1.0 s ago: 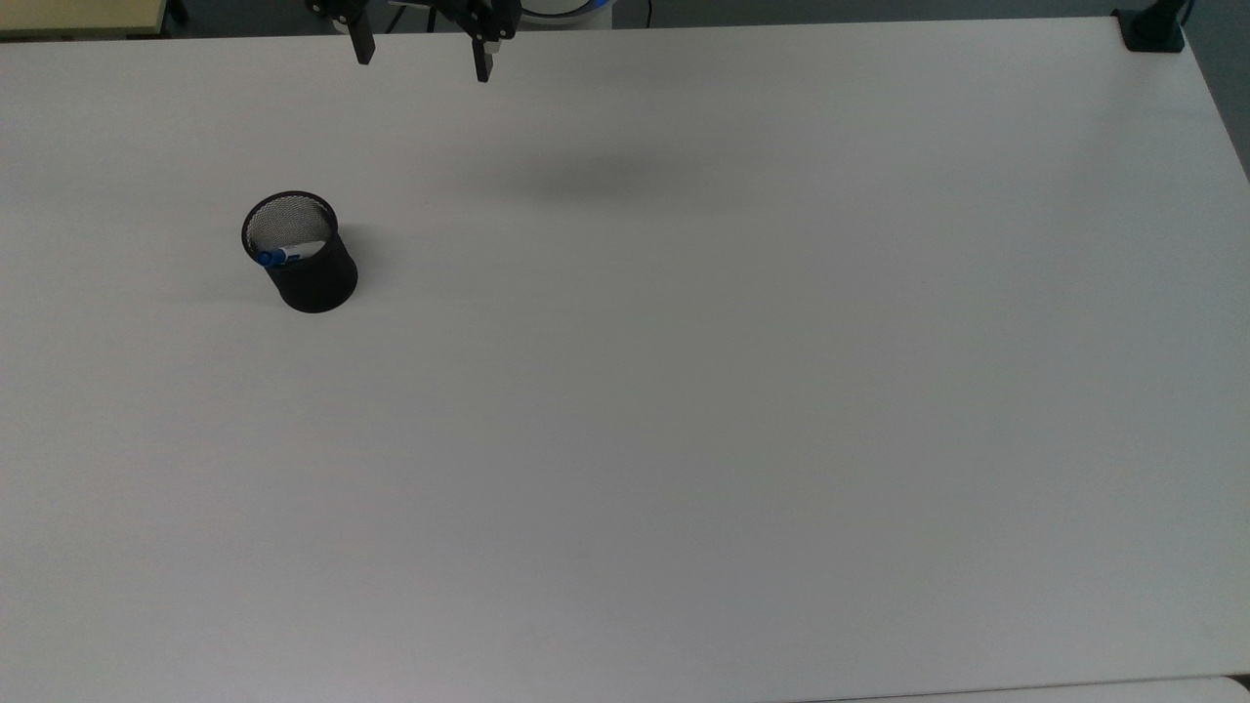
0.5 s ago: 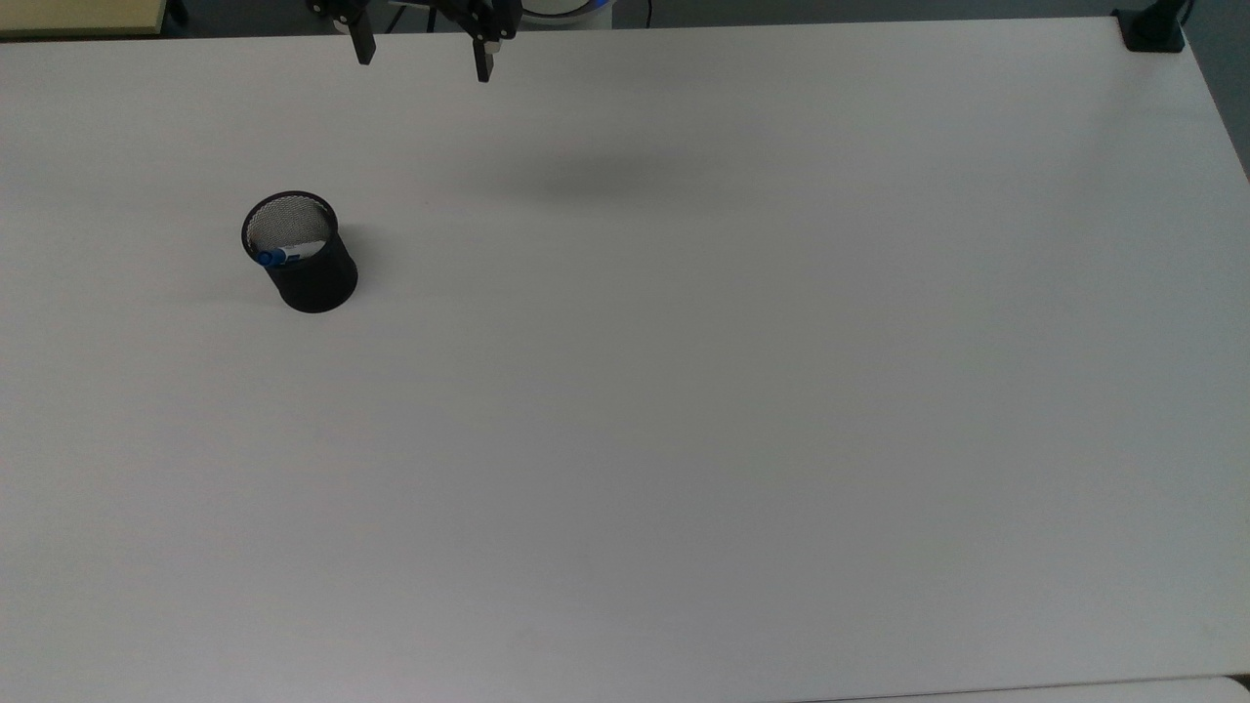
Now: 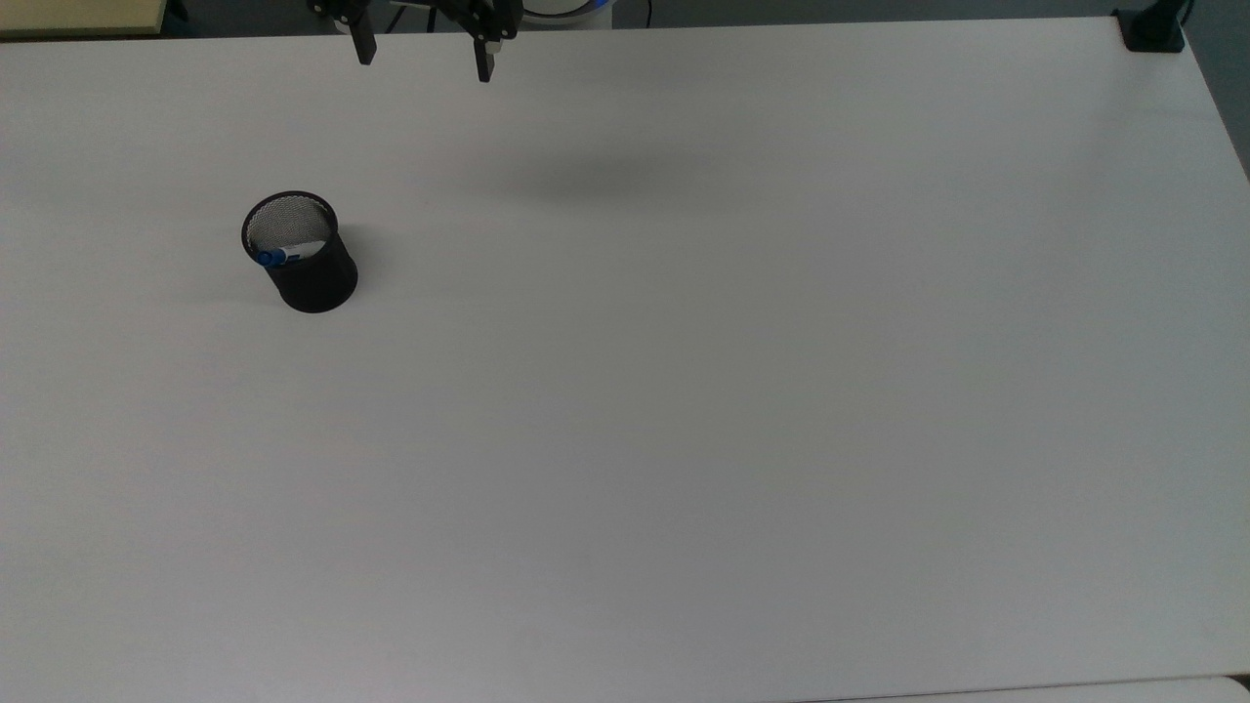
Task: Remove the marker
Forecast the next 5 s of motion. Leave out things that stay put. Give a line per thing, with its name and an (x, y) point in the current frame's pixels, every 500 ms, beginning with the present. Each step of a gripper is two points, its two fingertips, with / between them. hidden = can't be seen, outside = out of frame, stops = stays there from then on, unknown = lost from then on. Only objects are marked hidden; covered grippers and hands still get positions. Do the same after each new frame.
white marker with blue cap: (295, 252) (295, 252) (295, 252) (295, 252) (295, 252) (295, 252) (295, 252) (267, 224) (273, 135) (400, 117) (512, 188)
gripper: (374, 59)/(481, 74) (367, 64)/(477, 69) (280, 74)/(392, 75) (238, 175)/(339, 182) (221, 219)/(316, 231) (235, 261)/(312, 273) (266, 274)/(284, 276) (232, 251)/(251, 254) (199, 128)/(221, 132) (407, 120)/(427, 120) (512, 234)/(530, 233)

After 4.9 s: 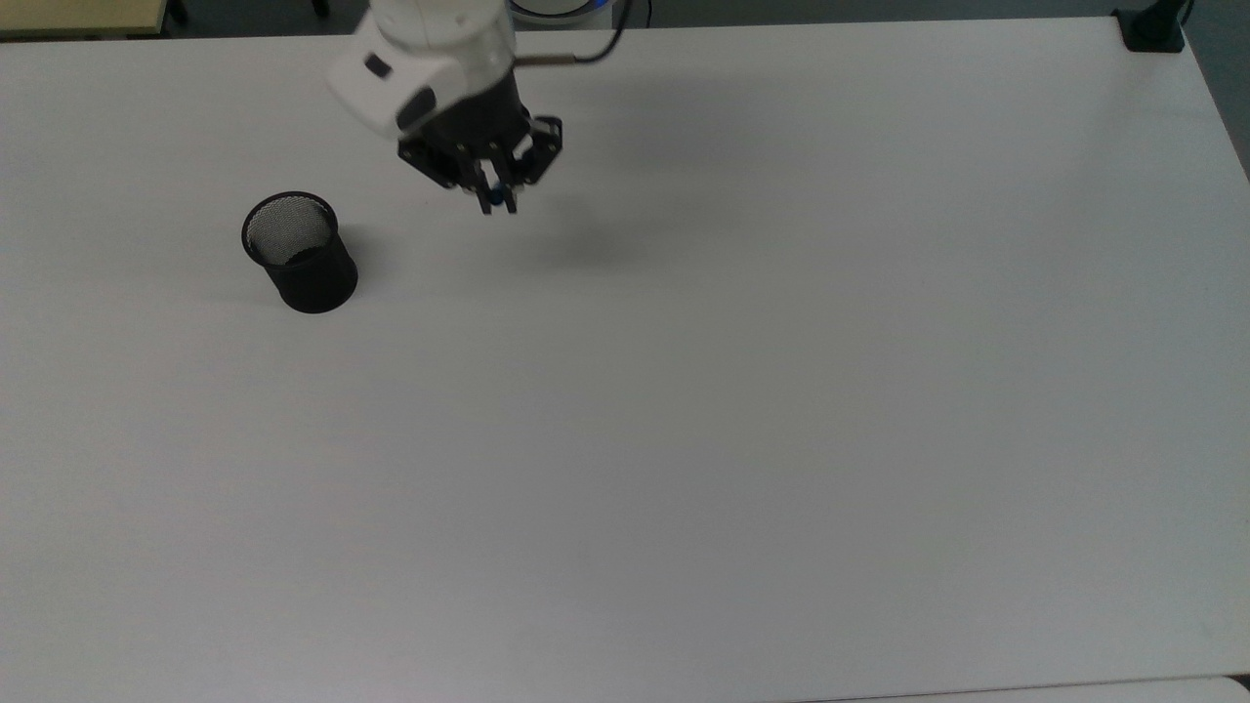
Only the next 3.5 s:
white marker with blue cap: (496, 166) (549, 244) (555, 285) stops
gripper: (490, 209)/(509, 209) (537, 298)/(553, 298) (535, 328)/(564, 329) (512, 328)/(585, 331) (478, 255)/(573, 263) (421, 110)/(525, 125) (403, 41)/(509, 57) (374, 37)/(483, 48)

